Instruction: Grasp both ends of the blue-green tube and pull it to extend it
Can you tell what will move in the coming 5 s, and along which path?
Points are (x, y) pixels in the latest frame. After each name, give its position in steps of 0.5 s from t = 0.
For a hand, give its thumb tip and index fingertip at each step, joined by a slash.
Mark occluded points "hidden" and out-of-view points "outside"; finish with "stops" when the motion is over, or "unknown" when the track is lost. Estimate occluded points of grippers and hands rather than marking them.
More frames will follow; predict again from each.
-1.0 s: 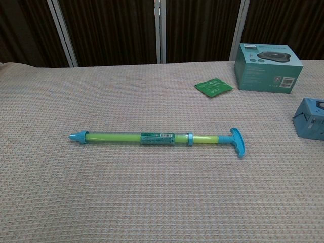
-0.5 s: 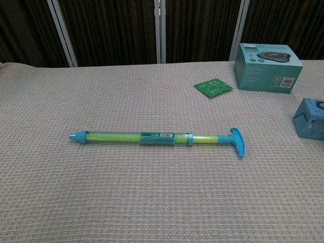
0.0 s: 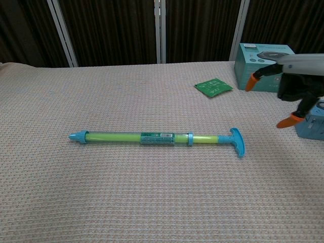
blue-green tube water squirter: (157, 139) (157, 139) (157, 139) (157, 139) (156, 147) (159, 147) (158, 146) (159, 146) (160, 144) (159, 135) (161, 123)
left robot hand: outside outside outside outside outside (38, 146)/(55, 115) (70, 159)/(84, 132) (92, 167)/(103, 143) (98, 161)/(106, 144) (89, 149)/(94, 136) (66, 141)/(70, 129)
right robot hand: (277, 126)/(247, 90) (222, 139)/(208, 119) (218, 143)/(210, 128) (217, 147)/(210, 135) (215, 148)/(212, 138) (218, 144)/(215, 136) (218, 144)/(215, 135) (218, 143)/(215, 135) (219, 141)/(216, 133) (224, 133)/(222, 125) (242, 118)/(240, 110)

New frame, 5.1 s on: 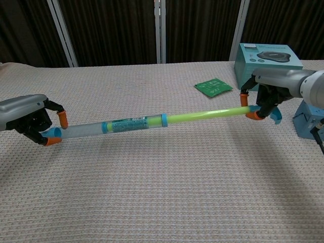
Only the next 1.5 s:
blue-green tube water squirter: (161, 120) (161, 112) (159, 112) (151, 137)
left robot hand: (61, 140)/(65, 128) (44, 136)/(48, 124) (35, 135)/(39, 123) (27, 141)/(45, 93)
right robot hand: (246, 115)/(245, 106) (257, 104)/(256, 96) (262, 104)/(261, 96) (266, 116)/(248, 69)

